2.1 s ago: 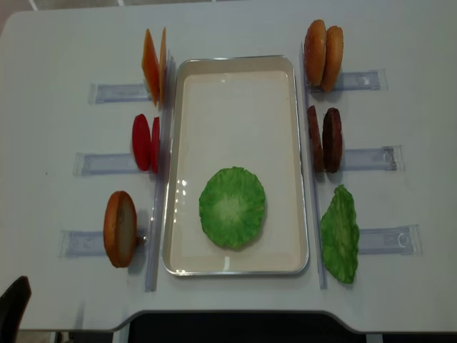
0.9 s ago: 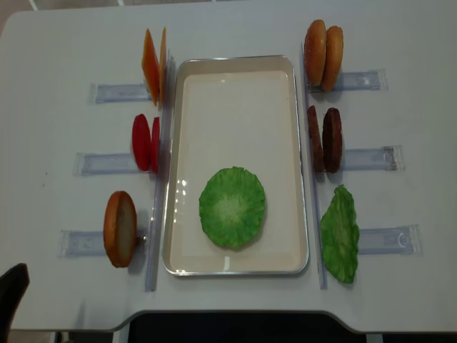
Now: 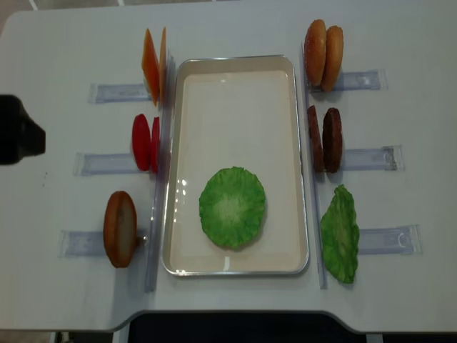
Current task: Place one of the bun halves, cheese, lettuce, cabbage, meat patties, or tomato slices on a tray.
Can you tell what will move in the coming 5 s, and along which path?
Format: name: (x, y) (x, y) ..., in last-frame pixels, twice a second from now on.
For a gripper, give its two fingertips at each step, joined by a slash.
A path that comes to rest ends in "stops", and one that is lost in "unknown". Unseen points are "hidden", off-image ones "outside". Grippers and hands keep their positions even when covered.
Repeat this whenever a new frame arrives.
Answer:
robot's left gripper: outside/(19, 126) outside/(47, 77) outside/(56, 83) (11, 77)/(69, 84) (83, 88)/(140, 96) (115, 108)/(170, 114) (141, 111)/(192, 115) (154, 127)/(199, 131) (158, 133)/(198, 138) (158, 133)/(192, 138) (163, 135)/(179, 137)

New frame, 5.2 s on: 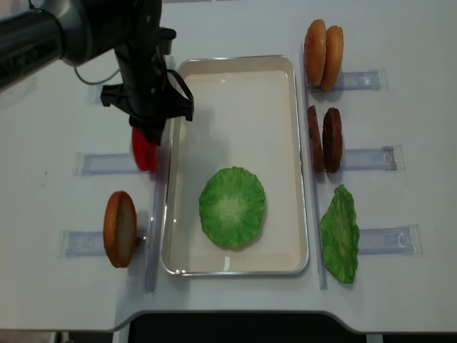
red tomato slice: (154, 145) (151, 146) (157, 141) (179, 155) (216, 181) (229, 189) (234, 197) (235, 199) stops
robot's left gripper: (165, 138)/(169, 139) (155, 146)/(159, 147) (158, 128)/(163, 128) (190, 145)/(195, 145) (236, 180)/(240, 180) (246, 196)/(250, 196) (252, 201)/(256, 201) (255, 206)/(259, 205) stops

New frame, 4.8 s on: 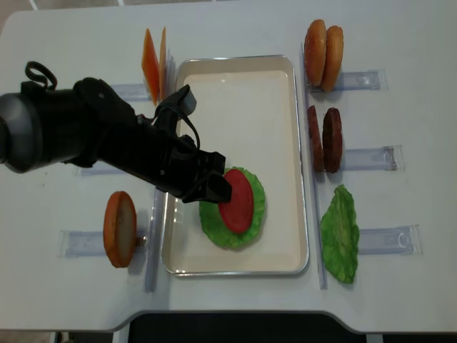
red tomato slice: (236, 202) (236, 204) (231, 207) (227, 212) stops
robot's left gripper: (254, 204)/(258, 204) (251, 208)/(255, 207) (234, 212)/(267, 208) (211, 212)/(249, 210) (158, 178)/(200, 185) (122, 154)/(167, 163) (47, 122)/(91, 129) outside/(41, 120) outside/(2, 132) outside outside

